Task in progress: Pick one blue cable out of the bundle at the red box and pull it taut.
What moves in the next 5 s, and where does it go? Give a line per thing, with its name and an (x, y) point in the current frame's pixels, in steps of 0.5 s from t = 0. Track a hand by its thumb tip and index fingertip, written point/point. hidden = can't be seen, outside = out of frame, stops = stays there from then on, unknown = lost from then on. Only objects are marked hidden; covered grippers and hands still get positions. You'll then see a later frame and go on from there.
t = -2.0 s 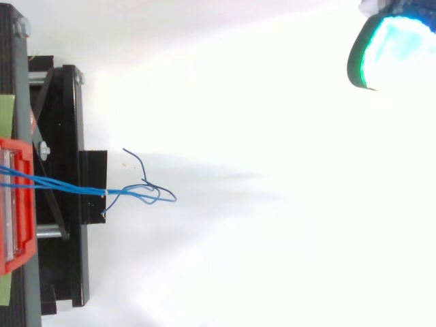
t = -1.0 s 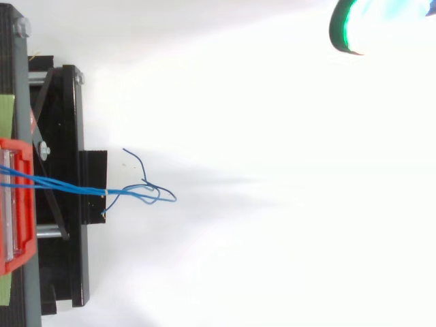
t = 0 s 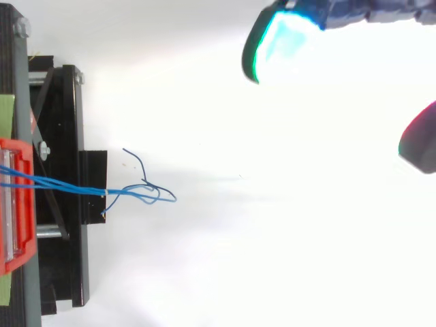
blue cable bundle: (92, 189) (92, 189) (92, 189) (92, 189) (87, 197) (89, 191) (94, 181) (91, 183) (91, 184) (99, 184) (99, 186)
five-fingered robot hand: (394, 154)/(274, 91) (318, 176)/(220, 123) (242, 198)/(167, 155) (192, 215)/(121, 176) (165, 231)/(104, 195) (155, 225)/(106, 197) (147, 215)/(111, 196) (131, 200)/(106, 194) (131, 200)/(107, 196) (134, 203)/(118, 198) (131, 207)/(116, 200)

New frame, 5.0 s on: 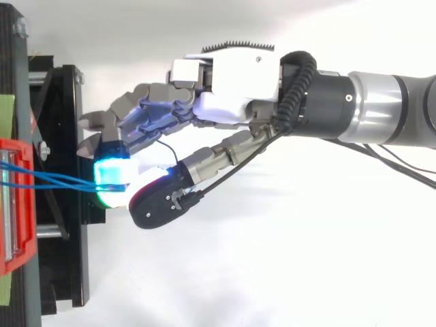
blue cable bundle: (99, 186) (104, 185) (114, 168) (116, 165) stops
five-fingered robot hand: (131, 207)/(116, 200) (134, 207)/(121, 200) (146, 190)/(133, 183) (148, 188)/(136, 180) (150, 186)/(138, 178) (151, 189)/(138, 179) (149, 185)/(136, 179) (150, 186)/(137, 179) (150, 188)/(137, 180) (150, 188)/(137, 180) (152, 192)/(139, 181)

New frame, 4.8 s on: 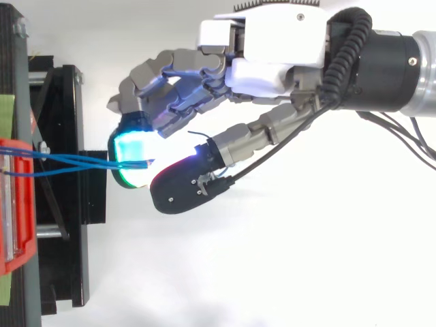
five-fingered robot hand: (151, 191)/(138, 181) (152, 193)/(139, 182) (153, 195)/(140, 183) (155, 199)/(140, 184) (155, 200)/(140, 184) (153, 198)/(140, 184) (153, 200)/(139, 184) (157, 206)/(138, 185) (156, 203)/(138, 185) stops

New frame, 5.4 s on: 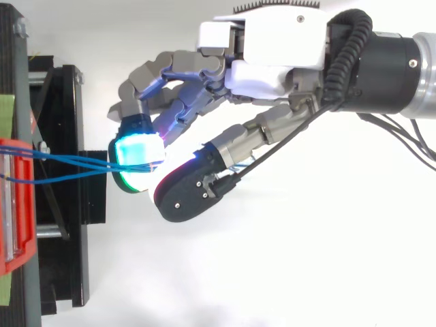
five-fingered robot hand: (154, 200)/(139, 185) (153, 198)/(139, 185) (151, 195)/(139, 185) (151, 197)/(139, 185) (150, 193)/(140, 184) (151, 193)/(142, 184) (152, 195)/(142, 184) (152, 196)/(142, 185) (151, 197)/(142, 187) (153, 202)/(144, 187) (167, 216)/(149, 188)

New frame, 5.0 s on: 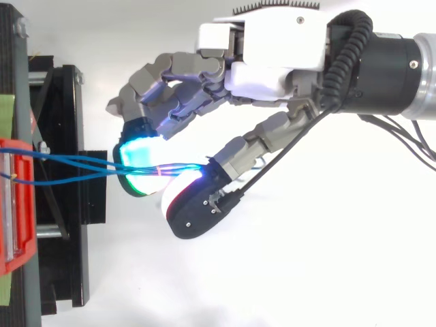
five-fingered robot hand: (167, 216)/(149, 188) (164, 215)/(149, 188) (159, 208)/(149, 188) (151, 197)/(150, 189) (149, 193)/(150, 188) (148, 191)/(151, 188) (150, 194)/(153, 188) (154, 200)/(153, 189) (159, 207)/(153, 189) (155, 201)/(152, 189) (155, 200)/(152, 189)

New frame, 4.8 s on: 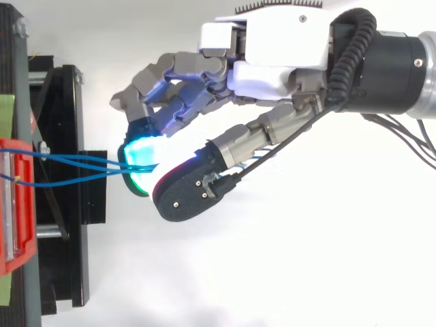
blue cable bundle: (135, 168) (132, 170) (133, 171) (134, 171) (133, 170) (130, 173) (129, 175) (129, 174) (129, 175) (125, 176) (125, 176)
five-fingered robot hand: (153, 198)/(152, 189) (157, 204)/(151, 189) (154, 200)/(150, 190) (152, 197)/(150, 191) (151, 197)/(151, 190) (153, 201)/(148, 192) (154, 203)/(146, 192) (153, 202)/(146, 193) (154, 203)/(147, 193) (157, 208)/(146, 193) (156, 206)/(145, 193)

